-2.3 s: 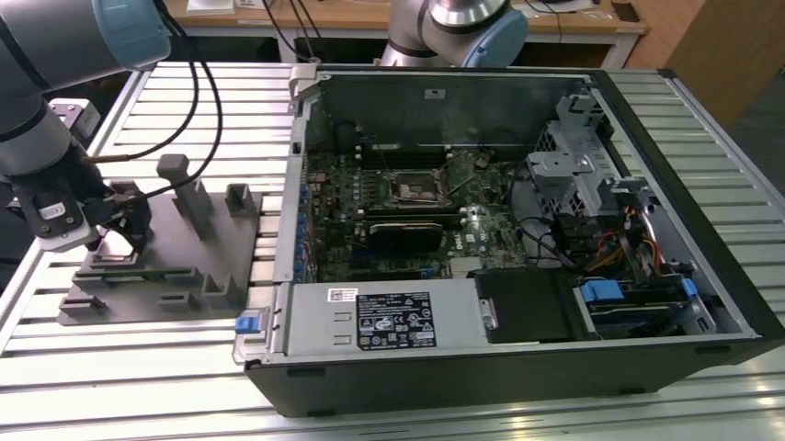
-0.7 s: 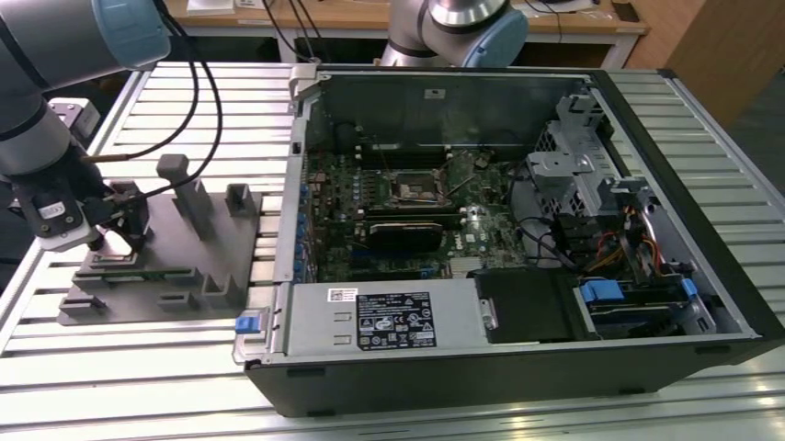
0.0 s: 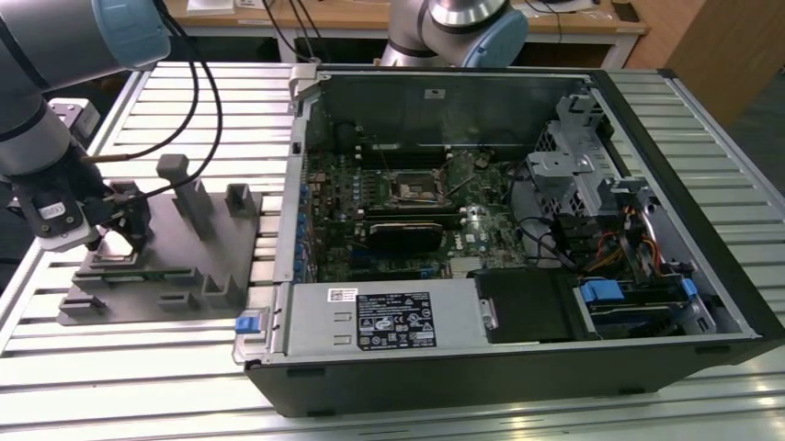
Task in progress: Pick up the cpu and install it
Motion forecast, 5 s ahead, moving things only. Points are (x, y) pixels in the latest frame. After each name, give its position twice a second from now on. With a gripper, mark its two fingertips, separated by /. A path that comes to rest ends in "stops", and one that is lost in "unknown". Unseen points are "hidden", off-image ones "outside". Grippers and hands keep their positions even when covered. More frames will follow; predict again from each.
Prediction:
silver square CPU: (119, 245) (118, 245) (117, 245) (116, 245) (115, 244) (111, 238) (106, 233) (101, 228) (94, 221) (91, 217) (86, 212)
gripper: (143, 249)/(104, 248) (142, 249)/(102, 249) (141, 249)/(103, 249) (140, 249)/(106, 249) (138, 247)/(104, 247) (135, 243)/(100, 243) (132, 239)/(96, 239) (127, 233)/(91, 233) (122, 228)/(86, 227) (119, 224)/(82, 223) (116, 220)/(79, 220)

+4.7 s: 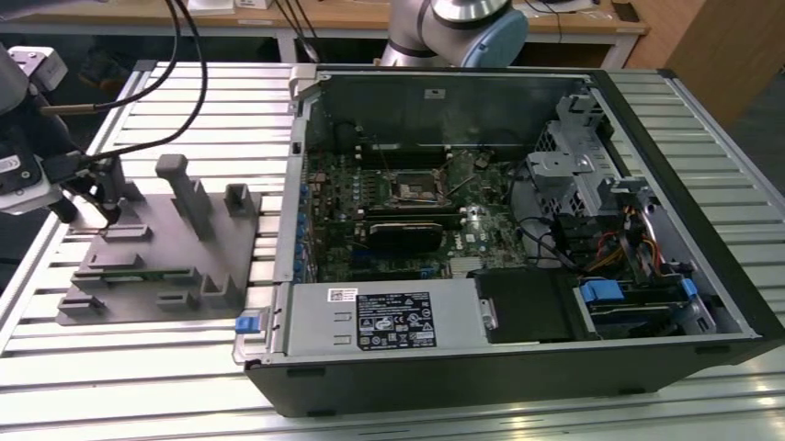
silver square CPU: (88, 214) (85, 210) (79, 204) (71, 196) (61, 185) (52, 175) (43, 166) (34, 157) (26, 147) (18, 137) (10, 126)
gripper: (118, 222)/(81, 222) (115, 218)/(77, 218) (111, 213)/(73, 213) (103, 203)/(63, 202) (94, 192)/(53, 191) (87, 182)/(45, 182) (80, 173)/(37, 173) (74, 165)/(29, 165) (67, 157)/(22, 156) (58, 145)/(12, 145) (50, 135)/(2, 134)

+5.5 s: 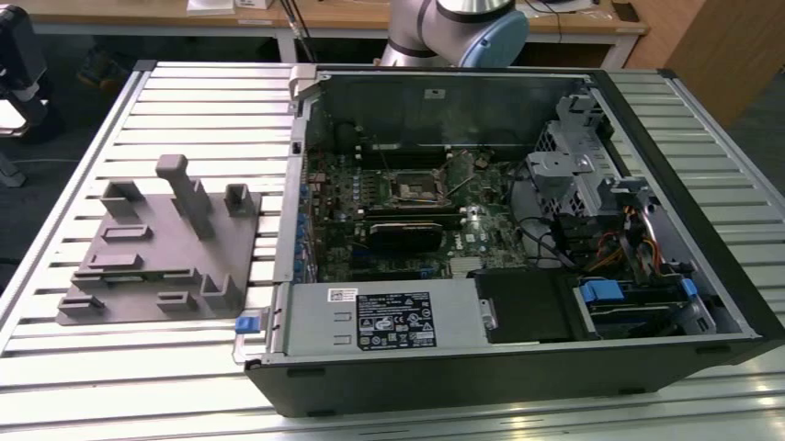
silver square CPU: (4, 116) (7, 116) (11, 116) (18, 115) (24, 114) (29, 111) (33, 109) (37, 106) (42, 105) (49, 105) (58, 105)
gripper: (45, 128)/outside (45, 128)/outside (54, 128)/(5, 127) (65, 127)/(16, 126) (67, 125)/(18, 124) (63, 118)/(13, 117) (72, 117)/(23, 116) (80, 117)/(30, 116) (85, 117)/(36, 116) (91, 117)/(42, 116) (100, 117)/(51, 116)

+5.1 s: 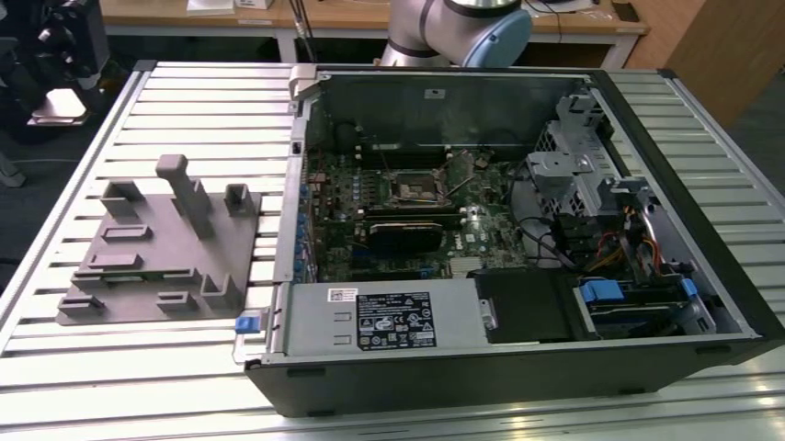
silver square CPU: (60, 105) (65, 103) (69, 100) (83, 99) (104, 99) (125, 99) (140, 98) (154, 98) (166, 97) (178, 97) (188, 97)
gripper: (101, 117)/(53, 116) (101, 113)/(52, 112) (107, 110)/(58, 109) (127, 110)/(78, 109) (144, 110)/(96, 109) (161, 110)/(113, 109) (176, 110)/(128, 109) (189, 110)/(141, 109) (200, 110)/(153, 109) (211, 110)/(163, 109) (222, 110)/(175, 109)

